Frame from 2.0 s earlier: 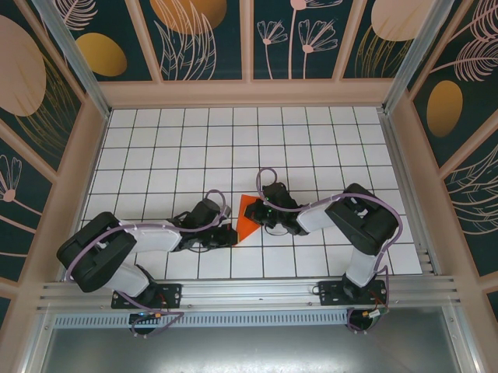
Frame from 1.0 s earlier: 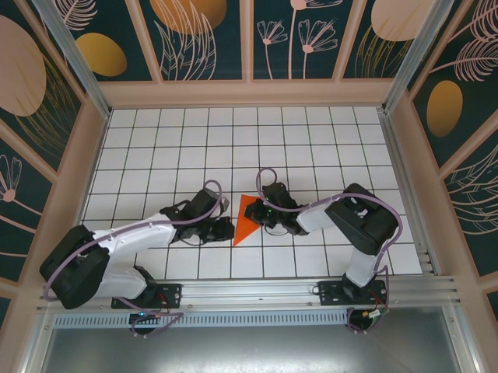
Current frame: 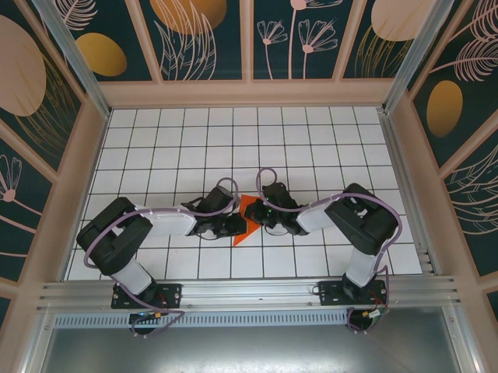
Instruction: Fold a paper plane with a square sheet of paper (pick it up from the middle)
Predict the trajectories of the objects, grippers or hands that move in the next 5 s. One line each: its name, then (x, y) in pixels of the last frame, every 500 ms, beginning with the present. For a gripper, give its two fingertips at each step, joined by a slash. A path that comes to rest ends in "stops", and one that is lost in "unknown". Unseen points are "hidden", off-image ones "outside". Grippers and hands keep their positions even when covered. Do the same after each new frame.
robot's left gripper: (243, 231)/(246, 231) (239, 238)/(240, 238) (233, 246)/(234, 246) (227, 244)/(228, 244) (241, 229)/(242, 229) (241, 231)/(241, 231) (241, 231)/(241, 231) (241, 229)/(241, 229) (241, 229)/(241, 229) (244, 224)/(247, 223) (233, 210)/(240, 209)
robot's right gripper: (246, 213)/(247, 214) (246, 214)/(247, 214) (246, 213)/(246, 214) (245, 213)/(246, 213) (245, 212)/(246, 213) (246, 211)/(248, 212) (244, 215)/(245, 215) (256, 199)/(257, 199) (272, 185)/(274, 186) (270, 192)/(277, 197) (263, 207)/(272, 215)

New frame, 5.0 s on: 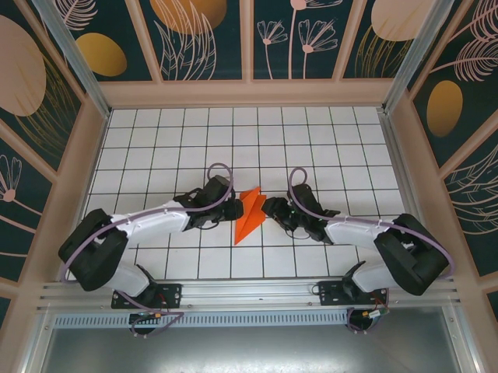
orange folded paper: (249, 213) (249, 213) (250, 213) (250, 213) (249, 213) (247, 213) (247, 213) (247, 212) (252, 207) (267, 196) (263, 210)
robot's left gripper: (233, 210)/(240, 209) (233, 212)/(240, 212) (233, 215)/(240, 215) (234, 216)/(241, 216) (234, 216)/(241, 216) (234, 216)/(240, 216) (235, 216)/(240, 216) (235, 216)/(240, 216) (234, 215)/(239, 215) (204, 194)/(216, 191) (175, 197)/(189, 190)
robot's right gripper: (263, 207)/(272, 215) (261, 212)/(270, 220) (259, 212)/(267, 219) (257, 211)/(265, 218) (260, 211)/(268, 218) (255, 209)/(262, 216) (250, 205)/(258, 213) (245, 200)/(252, 205) (248, 204)/(249, 205) (271, 179)/(272, 179) (257, 197)/(261, 196)

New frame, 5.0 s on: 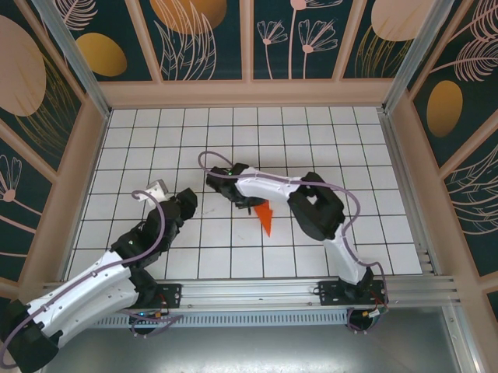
orange folded paper: (263, 210) (249, 205) stops
robot's left gripper: (175, 198)/(189, 190) (175, 201)/(190, 193) (199, 207)/(217, 201) (211, 206)/(228, 200) (218, 204)/(233, 198) (230, 201)/(242, 195) (235, 201)/(244, 196) (242, 199)/(245, 197) (241, 200)/(242, 200) stops
robot's right gripper: (256, 198)/(261, 197) (230, 192)/(248, 192) (252, 195)/(255, 196) (254, 198)/(256, 199) (256, 203)/(258, 204) (256, 203)/(258, 204) (256, 203)/(258, 204) (256, 203)/(258, 204) (262, 192)/(269, 196) (246, 214)/(255, 212) (240, 224)/(251, 220)

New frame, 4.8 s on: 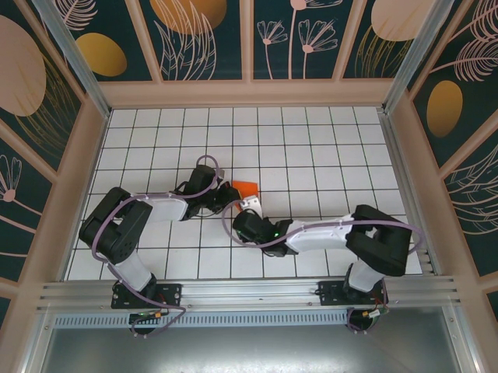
orange folded paper: (247, 204) (247, 204) (247, 204) (244, 209) (243, 210) (243, 210) (242, 210) (240, 209) stops
robot's left gripper: (240, 198)/(241, 198) (240, 198)/(241, 198) (240, 198)/(241, 198) (230, 201)/(241, 193) (228, 202)/(238, 194) (232, 202)/(233, 201) (233, 200)/(233, 200) (216, 202)/(227, 196) (201, 197)/(216, 189) (209, 200)/(224, 192) (211, 202)/(225, 194)
robot's right gripper: (241, 223)/(251, 219) (247, 222)/(255, 219) (251, 221)/(253, 220) (250, 226)/(250, 226) (249, 226)/(249, 226) (248, 226)/(250, 225) (248, 226)/(249, 226) (248, 226)/(248, 225) (246, 225)/(247, 225) (245, 225)/(245, 224) (242, 225)/(243, 225)

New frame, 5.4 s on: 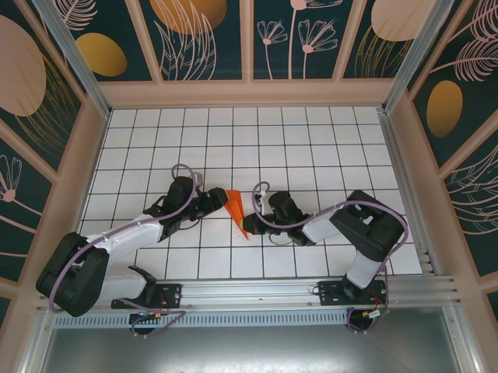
robot's left gripper: (213, 203)/(226, 196) (215, 203)/(227, 196) (218, 206)/(228, 200) (224, 206)/(233, 201) (231, 206)/(239, 202) (238, 210)/(245, 205) (239, 209)/(247, 204) (240, 207)/(249, 203) (236, 201)/(245, 199) (243, 206)/(251, 203) (244, 207)/(252, 204)

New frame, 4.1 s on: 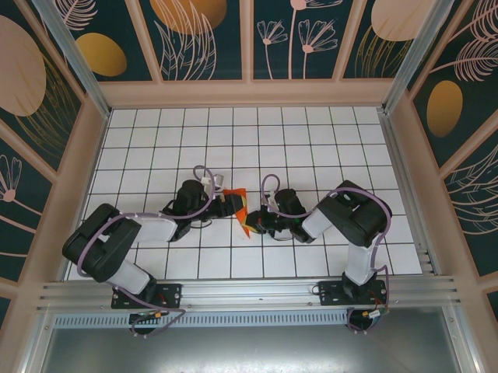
robot's left gripper: (237, 205)/(246, 202) (243, 206)/(252, 203) stops
robot's right gripper: (243, 223)/(243, 223) (243, 223)/(243, 223) (244, 222)/(245, 223) (245, 223)/(246, 224) (248, 225)/(249, 226) (248, 226)/(250, 227) (250, 228)/(253, 229) (252, 228)/(252, 229) (252, 223)/(256, 225) (244, 222)/(245, 222) (249, 226)/(250, 226)

